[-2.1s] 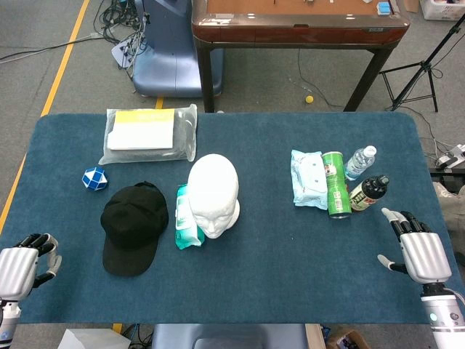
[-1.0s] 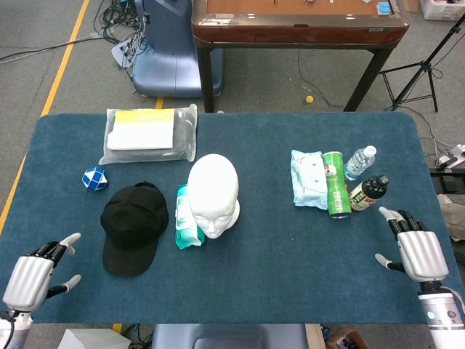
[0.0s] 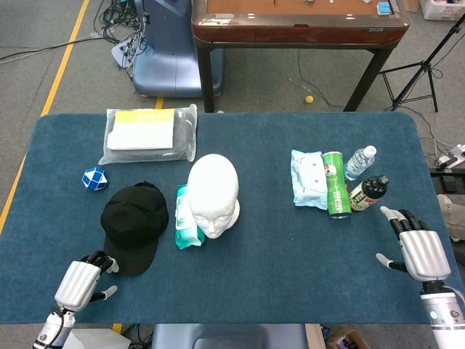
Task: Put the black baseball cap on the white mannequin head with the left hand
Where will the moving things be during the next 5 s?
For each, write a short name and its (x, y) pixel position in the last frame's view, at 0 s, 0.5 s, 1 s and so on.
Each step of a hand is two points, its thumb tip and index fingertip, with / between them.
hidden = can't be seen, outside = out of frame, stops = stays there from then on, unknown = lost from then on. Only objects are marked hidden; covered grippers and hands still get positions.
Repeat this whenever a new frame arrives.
black baseball cap: (134, 227) (134, 227) (134, 227) (134, 227) (135, 226) (136, 225) (139, 220) (140, 215) (139, 212) (138, 210) (134, 207)
left robot hand: (116, 287)/(117, 270) (118, 284)/(118, 270) (118, 281)/(117, 267) (118, 280)/(117, 266) (120, 277)/(119, 263) (124, 272)/(122, 257) (130, 267)/(127, 248) (131, 260)/(127, 248) (127, 254)/(125, 247) (125, 251)/(124, 246) (122, 245)/(121, 241)

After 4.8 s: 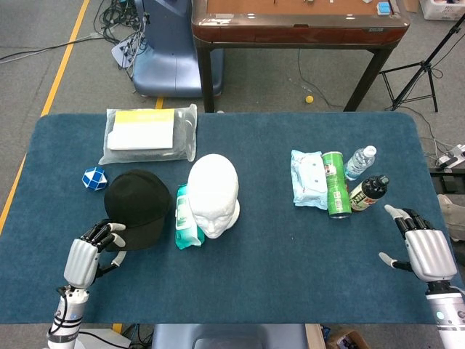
black baseball cap: (136, 209) (131, 204) (137, 201) (139, 178) (148, 164) (169, 159) (201, 174) (212, 191) (214, 203) stops
left robot hand: (124, 250)/(124, 245) (119, 238)/(118, 234) (117, 230)/(114, 228) (121, 210)/(118, 206) (132, 196)/(130, 192) (162, 194)/(160, 189) (191, 213)/(192, 207) (202, 232)/(204, 229) (204, 248)/(207, 246) (199, 254)/(204, 249) (185, 253)/(197, 233)

